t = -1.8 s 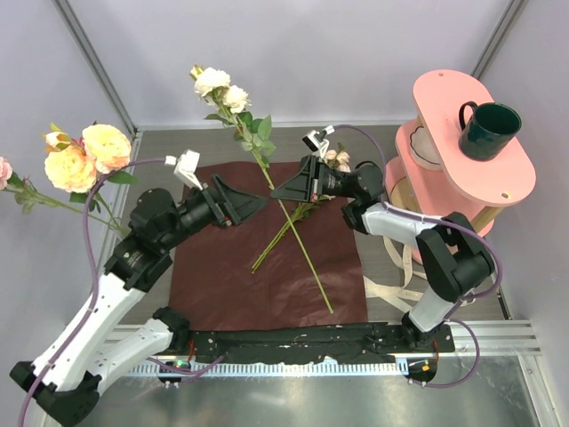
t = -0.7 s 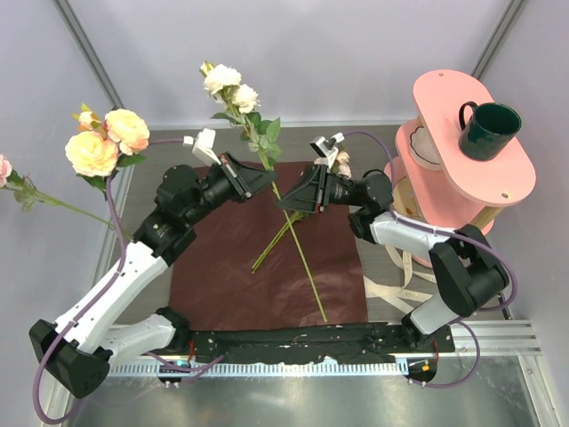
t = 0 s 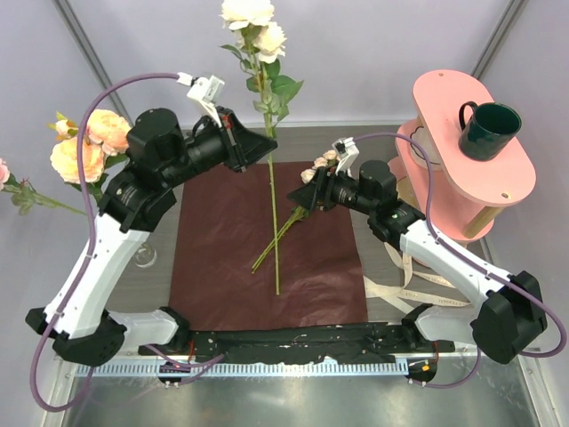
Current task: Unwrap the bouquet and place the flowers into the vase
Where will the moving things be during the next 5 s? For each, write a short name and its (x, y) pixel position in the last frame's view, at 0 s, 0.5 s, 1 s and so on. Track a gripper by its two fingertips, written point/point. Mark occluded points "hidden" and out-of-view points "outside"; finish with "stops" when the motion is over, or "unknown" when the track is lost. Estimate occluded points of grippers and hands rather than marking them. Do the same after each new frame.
long-stemmed cream roses: (267, 109) (204, 127) (128, 159) (37, 206) (15, 216) (17, 200) (22, 188) (27, 178) (29, 180) (32, 177) (37, 169)
left gripper: (277, 145)/(275, 141) (235, 186)/(232, 181) (165, 212)/(161, 207) (61, 219)/(55, 215) (20, 211)/(14, 207) (6, 192)/(2, 188) (17, 180)/(12, 177) (29, 171)/(22, 170) (27, 172)/(21, 172) (34, 170)/(27, 171) (37, 164)/(30, 166)

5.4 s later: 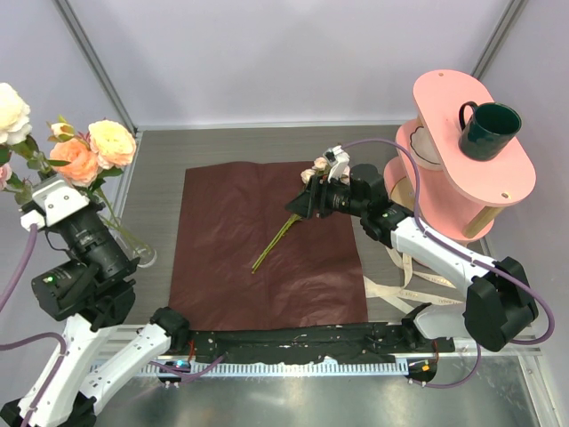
long-stemmed cream roses: (43, 162) (52, 162) (53, 184) (48, 203) (47, 203) (45, 203) stops
spray of small peach roses: (305, 203) (305, 203) (305, 203) (305, 203) (305, 203) (305, 203) (305, 203) (305, 203) (304, 201) (302, 188) (300, 164)
large orange rose stem: (96, 167) (108, 159) (108, 157) (105, 158) stops
left gripper: (52, 173)/(44, 174) (79, 181)/(70, 183) (78, 190)/(57, 197) (85, 203)/(54, 213) (107, 215)/(77, 218) (130, 226)/(100, 224) (177, 231)/(154, 226) (244, 228)/(235, 224) (242, 231)/(233, 227) (244, 230)/(234, 226) (248, 226)/(238, 222)
right gripper: (285, 207)/(296, 201) (285, 208)/(296, 202) (285, 208)/(296, 202) (286, 209)/(297, 203) (289, 210)/(299, 205) (291, 212)/(301, 207) (289, 217)/(300, 214) (285, 226)/(294, 225) (285, 223)/(292, 224) (287, 217)/(291, 218) (291, 207)/(295, 205)

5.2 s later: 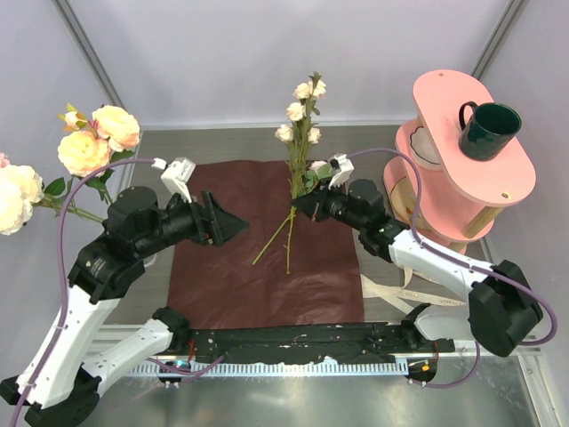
spray of small peach roses: (299, 156) (270, 166) (241, 176) (171, 177) (90, 177) (39, 170) (45, 154) (40, 149) (45, 148) (68, 149) (79, 155)
left gripper: (249, 225)/(240, 221) (249, 218)/(243, 214) (250, 211)/(246, 208) (192, 207)/(187, 204) (117, 204)/(111, 202) (69, 197)/(62, 195) (68, 182)/(61, 181) (61, 175)/(54, 176) (69, 177)/(62, 178) (88, 180)/(81, 181) (97, 185)/(90, 186)
right gripper: (293, 203)/(296, 200) (275, 221)/(282, 212) (257, 240)/(267, 224) (257, 236)/(271, 220) (263, 226)/(280, 211) (266, 220)/(286, 206) (266, 221)/(286, 207) (267, 222)/(288, 208) stops

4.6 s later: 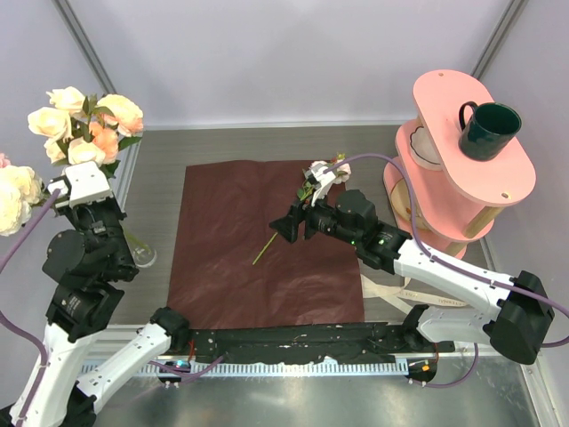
spray of small peach roses: (76, 149) (81, 158) (85, 166) (90, 173) (95, 183) (90, 202) (90, 217) (82, 227) (77, 232) stops
left gripper: (94, 181)/(87, 181) (98, 186)/(91, 188) (102, 192)/(95, 194) (108, 198)/(100, 199) (113, 202)/(97, 205) (120, 214)/(92, 216) (128, 234)/(91, 234) (105, 256)/(80, 251) (116, 239)/(96, 224) (143, 207)/(122, 188) (203, 157)/(179, 145)
right gripper: (269, 224)/(290, 210) (269, 225)/(290, 211) (268, 226)/(289, 212) (267, 227)/(289, 213) (266, 230)/(286, 215) (269, 229)/(285, 214) (280, 220)/(293, 208) (288, 215)/(298, 208) (289, 207)/(299, 209) (288, 202)/(299, 209) (290, 201)/(297, 206)

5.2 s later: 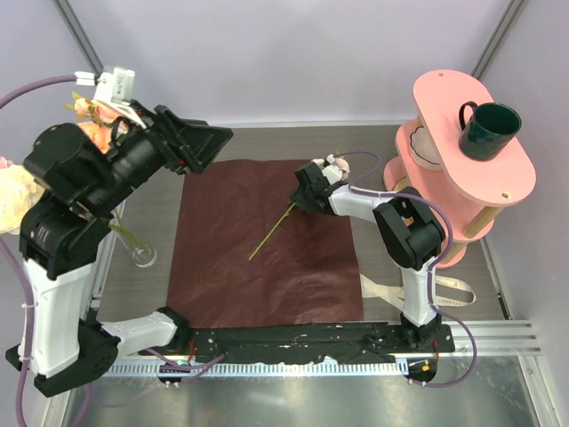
pale pink rose stem with bud: (304, 198) (298, 175) (269, 162) (245, 164) (196, 164) (116, 157) (90, 152) (167, 150) (171, 158) (157, 157) (153, 155)
left gripper: (233, 133)/(208, 123) (232, 141)/(214, 135) (229, 149)/(217, 144) (243, 154)/(234, 149) (212, 157)/(204, 153) (136, 158)/(128, 155) (107, 159)/(99, 157) (165, 160)/(158, 157) (169, 162)/(162, 159) (154, 162)/(147, 159) (150, 160)/(143, 157)
right gripper: (291, 200)/(296, 205) (290, 186)/(295, 188) (268, 188)/(272, 187) (247, 200)/(251, 196) (255, 195)/(266, 189) (275, 180)/(298, 172) (288, 172)/(319, 163) (290, 179)/(320, 172) stops

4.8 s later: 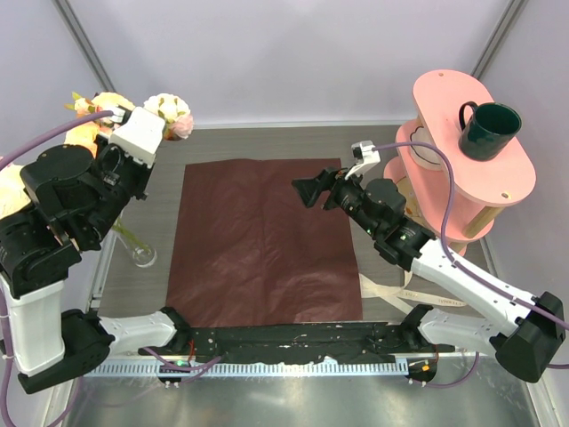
pale pink rose stem with bud: (154, 156) (151, 155) (139, 155) (135, 154) (132, 153) (130, 156) (127, 162) (112, 164) (97, 170) (83, 176) (87, 187)
left gripper: (151, 160)/(144, 157) (148, 160)/(141, 157) (131, 160)/(124, 158) (128, 160)/(121, 159) (125, 160)/(118, 159) (126, 164)/(119, 163) (126, 171)/(119, 171) (112, 172)/(104, 173) (99, 171)/(88, 173) (72, 166)/(56, 169) (63, 159)/(13, 172)

